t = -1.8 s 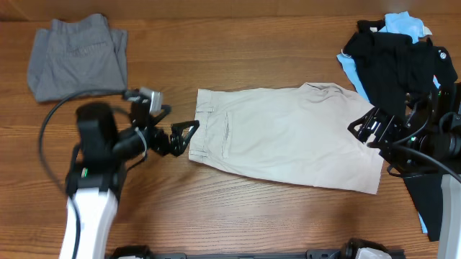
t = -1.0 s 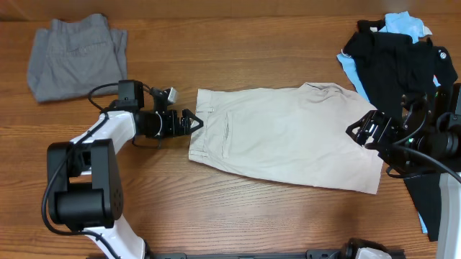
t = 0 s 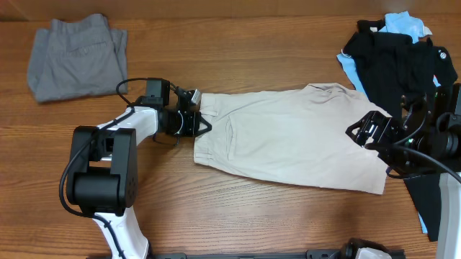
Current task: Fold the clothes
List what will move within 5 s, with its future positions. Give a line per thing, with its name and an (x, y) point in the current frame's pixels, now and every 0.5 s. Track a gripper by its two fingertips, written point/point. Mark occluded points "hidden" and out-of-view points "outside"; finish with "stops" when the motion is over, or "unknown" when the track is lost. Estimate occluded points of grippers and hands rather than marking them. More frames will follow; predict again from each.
beige shorts: (293, 137) (242, 134) (220, 130) (236, 129) (261, 129) (297, 125) (287, 125) (262, 127) (237, 128) (218, 129) (219, 129)
robot's left gripper: (207, 128)/(208, 128) (152, 139)/(153, 139) (128, 117)/(129, 117) (181, 115)/(181, 115) (228, 115)/(229, 115) (269, 105)/(270, 105) (226, 111)/(226, 111) (141, 110)/(141, 110) (157, 99)/(157, 99) (214, 102)/(214, 102) (226, 113)/(226, 113)
robot's right gripper: (346, 132)/(378, 154) (347, 128)/(379, 149) (345, 122)/(376, 144) (342, 118)/(372, 139) (332, 134)/(359, 156) (329, 138)/(355, 160) stops

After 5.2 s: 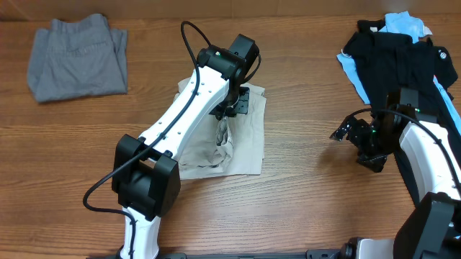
beige shorts: (219, 129) (220, 129) (221, 128) (221, 127) (221, 127) (223, 128) (227, 129) (244, 132) stops
robot's left gripper: (228, 113)/(228, 113) (212, 109)/(246, 112) (170, 103)/(193, 101) (175, 130)/(195, 128) (172, 137)/(199, 135) (172, 135)/(200, 133) (171, 135)/(199, 133) (170, 134)/(201, 132) (169, 133)/(202, 131) (169, 132)/(202, 130) (167, 124)/(195, 122)
robot's right gripper: (331, 138)/(356, 160) (331, 138)/(356, 160) (316, 127)/(325, 134) (255, 128)/(273, 135) (247, 136)/(264, 143) (252, 141)/(253, 142) (260, 137)/(260, 137) (278, 141)/(291, 144) (269, 126)/(292, 131) (274, 148)/(289, 152) (287, 148)/(300, 153)

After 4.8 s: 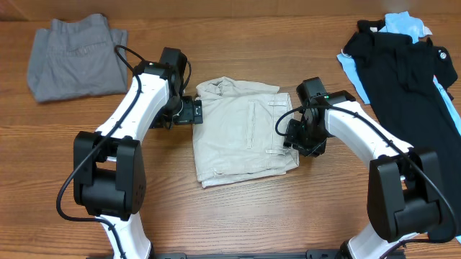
beige shorts: (244, 132) (244, 132) (244, 132) (233, 123) (230, 122) (231, 121) (233, 120) (230, 110) (209, 72) (173, 55) (134, 52)
robot's left gripper: (163, 126)/(196, 122) (200, 110)/(200, 110) (219, 120)/(219, 120) (202, 110)/(202, 110) (160, 94)/(194, 96) (168, 128)/(195, 126) (193, 136)/(205, 133) (197, 122)/(198, 122) (174, 71)/(175, 71) (135, 61)/(136, 61) (108, 43)/(110, 43)
robot's right gripper: (285, 148)/(300, 153) (289, 148)/(294, 150) (289, 148)/(294, 149) (289, 148)/(293, 149) (276, 142)/(306, 154) (288, 133)/(318, 147) (288, 134)/(318, 147) (289, 137)/(320, 150) (291, 142)/(323, 154) (292, 146)/(324, 159) (292, 146)/(324, 159)

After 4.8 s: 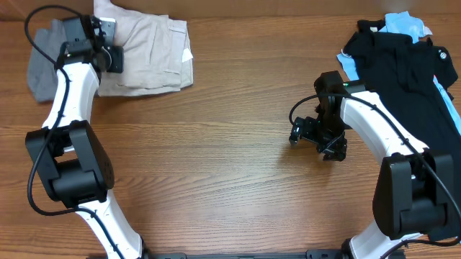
beige shorts: (143, 52) (122, 52) (100, 52) (85, 53) (83, 57) stops
folded grey garment: (78, 58) (72, 59) (67, 60) (62, 62) stops
robot's left gripper: (113, 54)/(114, 54) (94, 34)/(95, 34) (71, 44)/(72, 44) (46, 51)/(50, 51) (9, 49)/(43, 47) (44, 30)/(44, 30) (64, 70)/(64, 70) (43, 51)/(44, 50) (43, 39)/(50, 38) (51, 61)/(81, 56) (46, 22)/(46, 22)

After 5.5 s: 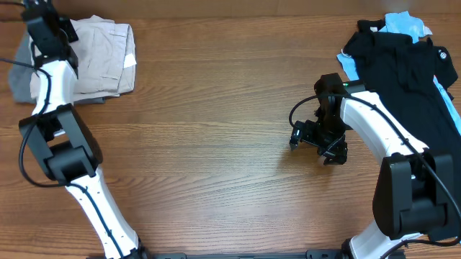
robot's left gripper: (53, 24)/(53, 24) (66, 47)/(71, 45) (40, 14)/(77, 4) (79, 44)/(115, 33) (99, 115)/(144, 121) (127, 178)/(173, 196) stops
robot's right gripper: (292, 151)/(324, 164) (286, 154)/(319, 165) (286, 151)/(319, 162) (305, 147)/(343, 160) (333, 187)/(370, 199) (348, 207)/(383, 215) (349, 201)/(384, 209) (349, 201)/(384, 209) (365, 173)/(402, 181) (335, 145)/(373, 141) (332, 143)/(370, 138)

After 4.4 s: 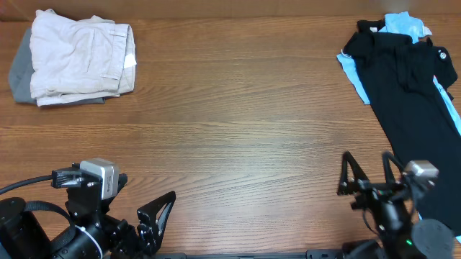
robot's left gripper: (129, 178)/(174, 195) (129, 178)/(174, 195) (129, 178)/(174, 195) (129, 178)/(174, 195) (129, 178)/(174, 195) (129, 178)/(173, 194) (134, 171)/(177, 188) (155, 140)/(191, 158) (142, 152)/(175, 153) (134, 153)/(169, 153) (128, 152)/(166, 153)
robot's right gripper: (343, 152)/(381, 151) (330, 144)/(366, 139) (329, 146)/(369, 140) (336, 145)/(373, 146) stops

